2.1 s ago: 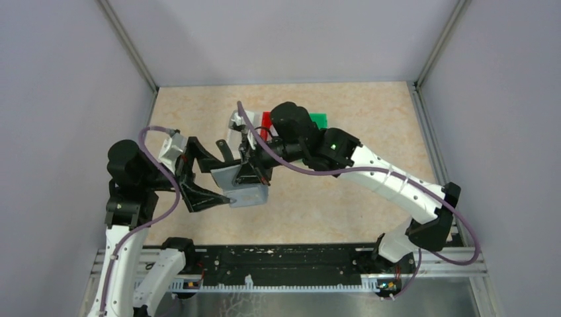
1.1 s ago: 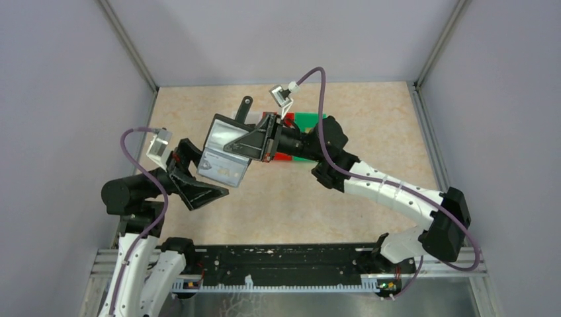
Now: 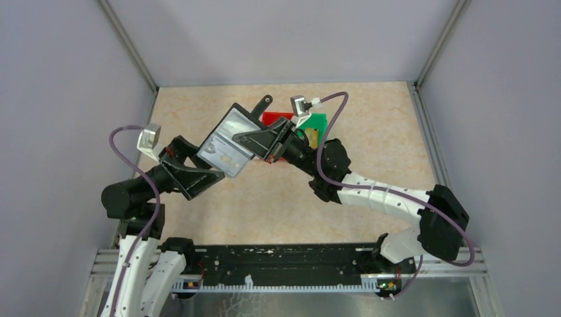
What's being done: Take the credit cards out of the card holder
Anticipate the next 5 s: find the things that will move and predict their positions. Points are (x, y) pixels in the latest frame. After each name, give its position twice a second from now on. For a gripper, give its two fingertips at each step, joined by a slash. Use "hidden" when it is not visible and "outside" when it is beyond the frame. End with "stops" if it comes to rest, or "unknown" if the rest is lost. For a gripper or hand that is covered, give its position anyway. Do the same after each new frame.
black card holder with clear sleeves: (231, 140) (229, 138) (231, 137) (230, 138) (239, 152) (242, 164) (240, 168) (239, 174) (240, 181) (242, 185) (243, 185)
silver-white credit card: (223, 157) (220, 154) (221, 151) (220, 153) (227, 160) (229, 165) (227, 166) (227, 172) (228, 180) (227, 185) (229, 185)
robot's left gripper: (227, 155)/(224, 172) (226, 152)/(222, 163) (224, 156)/(220, 167) (224, 157)/(223, 161) (228, 163)/(228, 168) (229, 165)/(231, 173) (226, 166)/(229, 175) (226, 171)/(229, 181) (229, 173)/(232, 194) (235, 183)/(229, 206) (233, 187)/(230, 197)
robot's right gripper: (234, 136)/(234, 136) (231, 134)/(231, 134) (235, 129)/(235, 129) (233, 134)/(233, 134) (259, 130)/(262, 124) (242, 150)/(254, 132) (229, 171)/(242, 148) (241, 175)/(251, 159) (242, 184)/(242, 184) stops

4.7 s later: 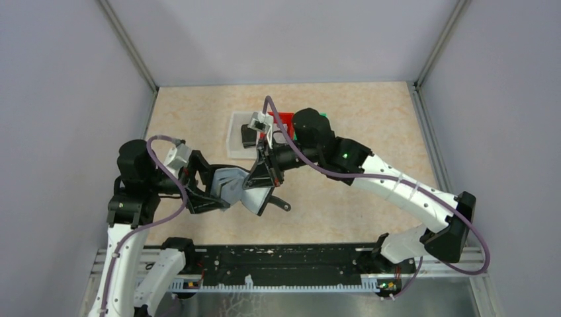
black card holder with clear sleeves: (242, 187) (244, 184) (245, 166) stops
silver-white credit card: (227, 187) (230, 184) (233, 167) (233, 165) (233, 165) (233, 165) (233, 166) (232, 171) (235, 170) (239, 170) (240, 169)
robot's left gripper: (234, 185)/(230, 204) (233, 184)/(230, 195) (235, 169)/(235, 176) stops
robot's right gripper: (243, 185)/(243, 185) (246, 184)/(246, 183) (258, 158)/(265, 144) (247, 165)/(252, 157) (252, 176)/(255, 170) (245, 173)/(246, 169) (245, 170)/(245, 170) (244, 168)/(244, 168) (248, 168)/(248, 168) stops

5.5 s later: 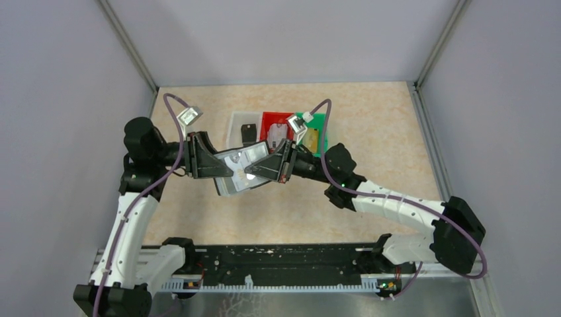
black card holder with clear sleeves: (242, 167) (243, 162) (244, 157) stops
silver-white credit card: (240, 168) (279, 144) (302, 126) (278, 127) (278, 129) (277, 132) stops
robot's left gripper: (235, 170)/(233, 173) (235, 168)/(233, 172) (233, 159)/(234, 163) (232, 157)/(234, 161) (232, 158)/(233, 162) (232, 159)/(233, 163) (232, 158)/(233, 163) (231, 158)/(233, 163) (232, 156)/(233, 160) stops
robot's right gripper: (246, 168)/(246, 168) (274, 153)/(274, 153) (307, 124)/(307, 124) (280, 125)/(280, 125) (276, 128)/(276, 128) (277, 127)/(277, 127) (276, 125)/(283, 127) (286, 100)/(302, 104) (272, 153)/(284, 147) (252, 166)/(260, 160) (256, 151)/(256, 151)

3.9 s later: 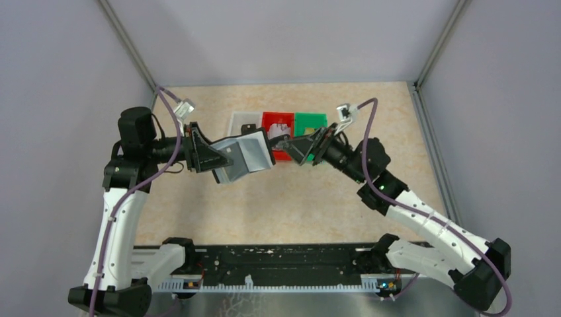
black card holder with clear sleeves: (243, 155) (243, 155) (243, 156) (244, 156) (246, 163) (239, 170) (232, 182) (232, 187) (229, 185) (229, 167) (228, 159)
robot's left gripper: (232, 157)/(233, 161) (233, 155)/(234, 158) (233, 155)/(234, 158) (233, 158)/(233, 163) (232, 160)/(232, 167) (230, 162)/(233, 175) (231, 173)/(231, 185) (232, 181)/(231, 186) (230, 185)/(230, 185) (230, 162)/(230, 162) (229, 154)/(229, 154)
robot's right gripper: (280, 141)/(292, 138) (253, 169)/(262, 161) (256, 151)/(256, 151) (257, 153)/(257, 153) (261, 154)/(261, 154) (254, 162)/(254, 162) (236, 183)/(236, 183) (237, 189)/(237, 189) (232, 181)/(233, 175) (262, 175)/(267, 157) (252, 184)/(258, 165)

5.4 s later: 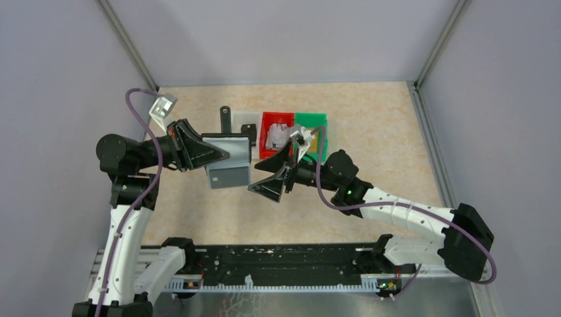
robot's right gripper: (249, 185)/(254, 167) (248, 174)/(257, 157) (247, 170)/(256, 154) (237, 173)/(246, 154) (235, 173)/(237, 162) (250, 188)/(248, 174) (252, 190)/(252, 177) (265, 185)/(266, 175) (251, 182)/(252, 178) stops

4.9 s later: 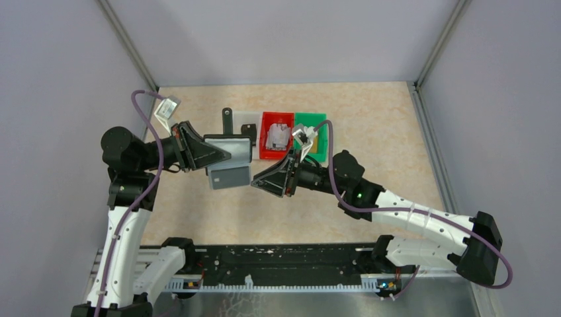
black card holder with clear sleeves: (229, 159) (229, 159) (229, 159) (230, 159) (230, 158) (229, 159) (229, 161) (228, 160) (227, 162) (228, 167) (229, 172)
robot's left gripper: (230, 154)/(230, 154) (230, 154)/(230, 154) (231, 155)/(231, 155) (231, 153)/(231, 153) (232, 154)/(232, 154) (231, 155)/(231, 155) (231, 156)/(231, 156) (230, 155)/(230, 155) (230, 155)/(230, 155) (229, 154)/(229, 154) (225, 132)/(228, 143)
robot's right gripper: (252, 181)/(253, 178) (249, 182)/(250, 180) (248, 184)/(249, 182) (250, 181)/(251, 178) (249, 182)/(251, 179) (251, 179)/(252, 175) (244, 169)/(245, 165) (239, 161)/(244, 157) (239, 158)/(249, 152) (235, 160)/(235, 160) (240, 172)/(240, 172)

